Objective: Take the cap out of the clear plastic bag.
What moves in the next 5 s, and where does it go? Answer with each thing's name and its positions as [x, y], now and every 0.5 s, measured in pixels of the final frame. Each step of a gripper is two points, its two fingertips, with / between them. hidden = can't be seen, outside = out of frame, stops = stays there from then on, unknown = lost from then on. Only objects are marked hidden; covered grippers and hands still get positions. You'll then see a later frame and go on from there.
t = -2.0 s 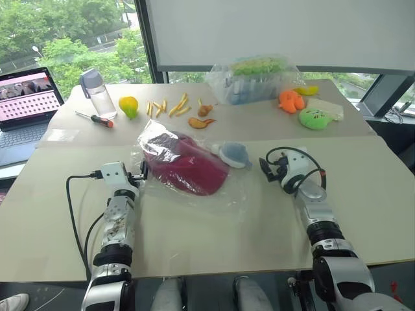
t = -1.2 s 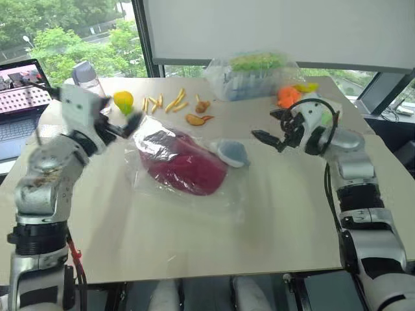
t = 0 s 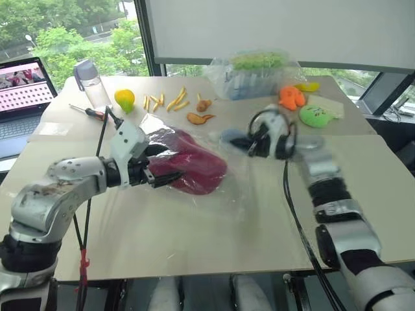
red baseball cap: [184, 160] [185, 161] [178, 161] [180, 161] [187, 161] [189, 159] [188, 159] [188, 156] stops
clear plastic bag: [187, 166] [190, 167] [184, 166] [185, 166] [190, 165] [193, 164] [192, 163] [192, 162] stops
blue and white plush toy: [236, 141] [364, 126] [366, 148] hidden hidden hidden hidden hidden [373, 167] [374, 168] [376, 170]
yellow-green toy fruit: [125, 100] [126, 100] [119, 104] [122, 104] [131, 102] [134, 101] stops
left gripper: [169, 148]/[184, 174] [173, 137]/[192, 157] [175, 137]/[193, 159] [187, 150]/[202, 174] [202, 170]/[213, 197] [174, 181]/[181, 207] [182, 180]/[186, 202] [181, 170]/[181, 191] [180, 164]/[175, 186] [173, 177]/[166, 203] [167, 189]/[158, 220]
right gripper: [230, 142]/[239, 134] [349, 138]/[354, 121] [354, 154]/[356, 142] [326, 148]/[333, 135] [274, 176]/[288, 159] [270, 181]/[282, 165] [267, 181]/[279, 165] [273, 185]/[287, 169] [274, 187]/[287, 170] [260, 183]/[272, 165] [247, 179]/[257, 160]

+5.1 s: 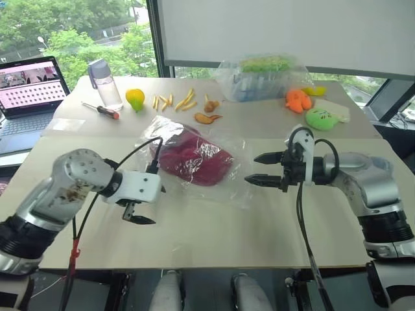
red baseball cap: [191, 155] [191, 152] [193, 146] [195, 145] [202, 143] [196, 143] [192, 143] [193, 143] [197, 142] [205, 142] [213, 142]
clear plastic bag: [195, 161] [195, 158] [198, 151] [200, 148] [206, 145] [200, 145] [196, 145] [196, 145] [200, 145] [207, 144] [214, 143]
blue and white plush toy: [377, 170] [376, 169] [377, 170] [380, 171] [377, 170] [373, 167] [372, 167] [374, 168] [377, 171] [384, 176] [391, 181]
yellow-green toy fruit: [135, 100] [135, 100] [139, 100] [140, 100] [136, 100] [131, 101] [129, 100] [130, 99] [136, 99] [143, 99] [151, 100]
left gripper: [165, 192]/[156, 223] [183, 180]/[182, 204] [189, 166]/[187, 181] [186, 157]/[182, 179] [225, 172]/[213, 194] [177, 168]/[168, 189] [124, 162]/[118, 180] [116, 164]/[114, 184] [158, 166]/[154, 189] [171, 161]/[168, 178] [184, 157]/[181, 167]
right gripper: [244, 178]/[254, 159] [249, 182]/[260, 163] [254, 181]/[265, 162] [254, 181]/[266, 162] [241, 179]/[252, 161] [237, 178]/[249, 161] [236, 178]/[248, 160] [240, 178]/[251, 160] [243, 181]/[254, 163] [244, 180]/[256, 163] [245, 179]/[258, 162]

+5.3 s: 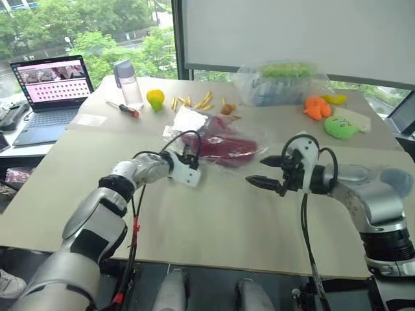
red baseball cap: [217, 143] [222, 153] [191, 147] [181, 140] [171, 132] [167, 131] [164, 131] [162, 128] [164, 128] [167, 128] [172, 130]
clear plastic bag: [219, 142] [222, 157] [193, 153] [185, 145] [177, 138] [172, 133] [170, 132] [168, 131] [172, 132] [178, 134] [183, 136]
blue and white plush toy: [396, 183] [378, 173] [366, 165] [372, 169] [377, 172] [377, 172] [375, 170] [374, 170] [374, 171] [374, 172] [370, 169]
yellow-green toy fruit: [156, 100] [140, 102] [128, 103] [130, 101] [133, 98] [131, 98] [130, 98] [129, 98] [128, 98] [128, 98] [124, 100]
left gripper: [192, 154]/[189, 160] [193, 163]/[190, 168] [163, 143]/[165, 153] [163, 133]/[166, 154] [163, 124]/[168, 155] [220, 139]/[223, 171] [219, 140]/[226, 164] [202, 132]/[213, 147] [199, 131]/[208, 143] [199, 133]/[206, 142] [207, 131]/[213, 140]
right gripper: [245, 178]/[259, 161] [243, 176]/[257, 159] [242, 176]/[256, 159] [241, 179]/[254, 162] [240, 183]/[252, 165] [244, 184]/[258, 167] [254, 183]/[270, 167] [255, 182]/[270, 167] [247, 166]/[258, 156] [237, 146]/[244, 143] [217, 147]/[225, 141]

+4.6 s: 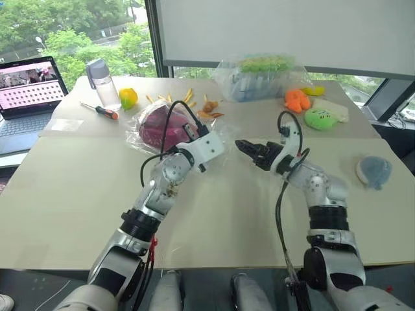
red baseball cap: [167, 128] [174, 131] [173, 133] [180, 133] [211, 139] [235, 157] [260, 143] [286, 37] [294, 38] [288, 89] [280, 131]
clear plastic bag: [179, 135] [184, 137] [182, 139] [188, 140] [195, 139] [199, 142] [199, 141] [200, 134] [197, 136] [192, 141] [186, 146]
blue and white plush toy: [374, 172] [369, 168] [363, 165] [366, 167] [367, 167] [367, 167] [368, 168] [374, 171] stops
yellow-green toy fruit: [128, 98] [123, 100] [119, 101] [122, 101] [122, 100] [121, 100] [121, 100] [126, 99] stops
left gripper: [199, 133]/[205, 141] [209, 131]/[215, 139] [209, 131]/[215, 139] [211, 131]/[217, 139] [213, 138]/[219, 146] [216, 139]/[221, 148] [216, 139]/[221, 148] [214, 134]/[219, 142] [209, 139]/[214, 147] [201, 148]/[206, 157] [195, 157]/[200, 166]
right gripper: [235, 143]/[241, 140] [213, 148]/[220, 142] [191, 155]/[198, 144] [201, 150]/[205, 144] [233, 150]/[236, 147] [257, 172]/[260, 169] [290, 160]/[293, 158] [367, 48]/[370, 45] [360, 39]/[364, 36] [329, 99]/[332, 95] [306, 152]/[312, 147]

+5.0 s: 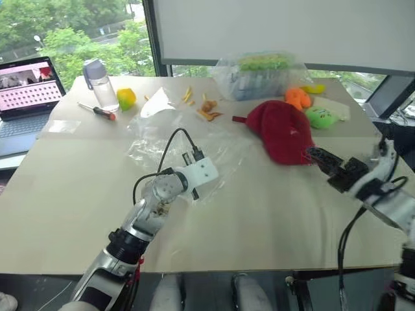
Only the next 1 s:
clear plastic bag: [186, 146] [190, 136] [195, 126]
left gripper: [195, 157]/[200, 166] [175, 136]/[190, 142] [156, 114]/[181, 117]
right gripper: [306, 152]/[312, 147] [289, 135]/[299, 128] [272, 119]/[285, 110]

